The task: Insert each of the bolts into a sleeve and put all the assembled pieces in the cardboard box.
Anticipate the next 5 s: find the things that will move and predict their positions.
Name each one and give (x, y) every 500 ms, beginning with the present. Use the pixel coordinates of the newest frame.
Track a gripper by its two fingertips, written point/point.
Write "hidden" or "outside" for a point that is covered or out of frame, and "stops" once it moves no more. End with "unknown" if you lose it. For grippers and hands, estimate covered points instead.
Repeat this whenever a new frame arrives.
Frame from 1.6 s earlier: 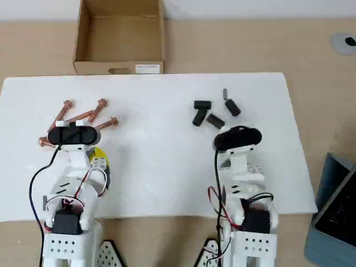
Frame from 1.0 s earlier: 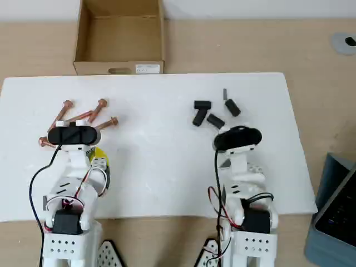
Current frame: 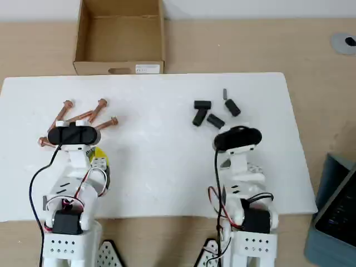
black sleeve: hidden hidden hidden (223, 142) (223, 142) (223, 142) (223, 142) (224, 142) (225, 142) (227, 141) (229, 137)
left gripper: (85, 139)/(91, 140) (81, 141)/(86, 142) (76, 143)/(81, 143) (70, 144)/(75, 145) (65, 142)/(71, 142) (66, 137)/(72, 136) (64, 136)/(73, 135) stops
right gripper: (229, 142)/(234, 141) (236, 140)/(241, 139) (243, 138)/(249, 136) (249, 132)/(254, 131) (244, 123)/(251, 122) (230, 125)/(243, 122) (222, 135)/(237, 131) (222, 138)/(235, 134) (222, 141)/(233, 138) (222, 142)/(232, 139) (224, 138)/(234, 134)

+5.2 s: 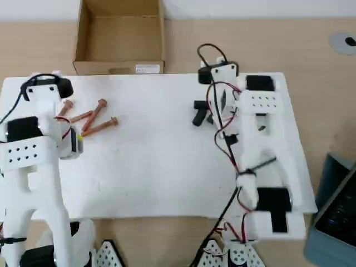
copper bolt: (60, 116) (60, 116) (60, 116) (60, 116) (60, 116) (62, 117) (67, 118) (76, 121) (85, 125) (94, 132) (103, 136)
copper bolt: (75, 120) (75, 120) (75, 120) (75, 120) (75, 120) (79, 122) (82, 124) hidden hidden (82, 124) (82, 124)
black sleeve: (230, 135) (232, 142) (234, 149) (234, 149) (234, 149) (234, 149) (237, 148) (243, 145) (249, 142) (251, 143) hidden
left gripper: (62, 136)/(72, 135) (53, 118)/(64, 115) (44, 100)/(56, 95) (52, 106)/(63, 101) (56, 112)/(68, 107) (60, 112)/(70, 108) (66, 110)/(73, 108) (72, 109)/(80, 108) (79, 109)/(88, 108) (83, 117)/(92, 117) (90, 127)/(101, 125)
right gripper: (225, 136)/(235, 132) (227, 142)/(237, 139) (229, 149)/(239, 145) (229, 149)/(239, 145) (229, 149)/(239, 145) (229, 149)/(239, 146) (232, 148)/(242, 145) (237, 145)/(249, 142) (243, 142)/(255, 140) (245, 142)/(256, 140) (223, 139)/(235, 136)

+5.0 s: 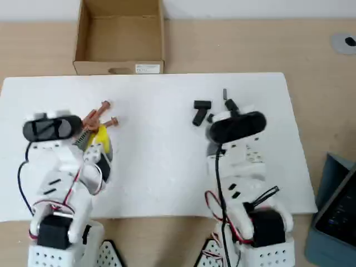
copper bolt: (103, 136) (118, 134) (131, 137) (142, 141) (146, 146) (149, 147) (158, 162) (164, 165) (173, 162) (188, 152) hidden
left gripper: (90, 127)/(101, 125) (105, 129)/(117, 124) (117, 131)/(131, 127) (128, 133)/(143, 130) (132, 136)/(147, 134) (136, 138)/(150, 136) (144, 152)/(158, 152) (142, 151)/(158, 153) (109, 134)/(130, 137) (74, 131)/(79, 131) (72, 142)/(77, 142)
right gripper: (223, 139)/(235, 136) (185, 156)/(195, 149) (170, 163)/(179, 155) (158, 169)/(166, 160) (158, 169)/(166, 160) (158, 169)/(167, 160) (159, 169)/(167, 160) (159, 169)/(167, 160) (166, 165)/(175, 157) (183, 148)/(192, 141) (178, 109)/(188, 103)

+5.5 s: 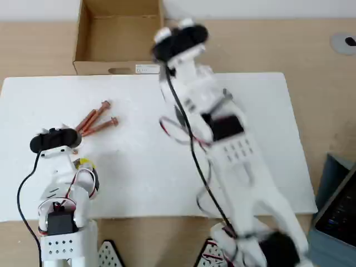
right gripper: (173, 69)/(183, 64) (148, 43)/(158, 37) (140, 44)/(148, 37) (139, 45)/(153, 34) (146, 47)/(161, 35) (156, 49)/(171, 39) (170, 51)/(184, 42) (196, 77)/(209, 67) (208, 105)/(220, 95) (209, 119)/(221, 108) (210, 122)/(219, 114)

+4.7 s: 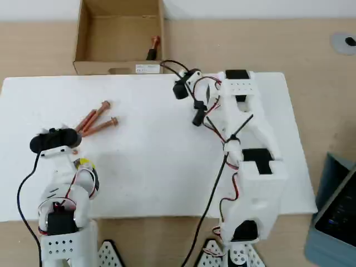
black sleeve: hidden hidden hidden hidden hidden (221, 142) (239, 136) (241, 136) (241, 136) (240, 137) hidden
left gripper: (70, 154)/(75, 154) (70, 154)/(75, 154) (70, 154)/(75, 154) (70, 154)/(75, 154) (69, 150)/(74, 151) (68, 143)/(73, 144) (67, 130)/(72, 131) (87, 119)/(96, 124) (99, 119)/(109, 126) (103, 120)/(111, 126) (98, 115)/(106, 119)
right gripper: (209, 123)/(221, 113) (211, 121)/(218, 114) (200, 112)/(207, 105) (206, 115)/(215, 108) (208, 135)/(217, 129) (216, 144)/(226, 139) (233, 137)/(245, 134) (236, 137)/(247, 134) (235, 138)/(247, 135) (235, 138)/(247, 135) (238, 137)/(249, 134)

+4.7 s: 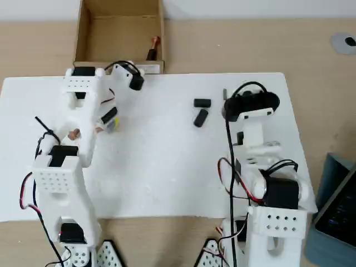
copper bolt: (102, 127) (92, 122) (82, 116) (81, 125) (83, 138) (91, 147) (119, 141) (128, 141) (131, 143) (144, 152) (154, 160)
black sleeve: (240, 137) hidden hidden hidden hidden (171, 153) (149, 167) (149, 166) (151, 162) (153, 162) hidden
left gripper: (105, 120)/(112, 126) (93, 111)/(101, 115) (81, 102)/(90, 104) (76, 112)/(86, 111) (73, 126)/(84, 122) (77, 137)/(90, 131) (105, 135)/(120, 130) (112, 135)/(128, 131) (115, 137)/(131, 132) (129, 144)/(144, 141) (139, 147)/(157, 148)
right gripper: (235, 138)/(246, 135) (240, 137)/(251, 134) (244, 135)/(257, 133) (224, 142)/(235, 138) (196, 151)/(206, 144) (169, 161)/(178, 152) (148, 174)/(156, 164) (148, 174)/(155, 164) (150, 170)/(158, 160) stops

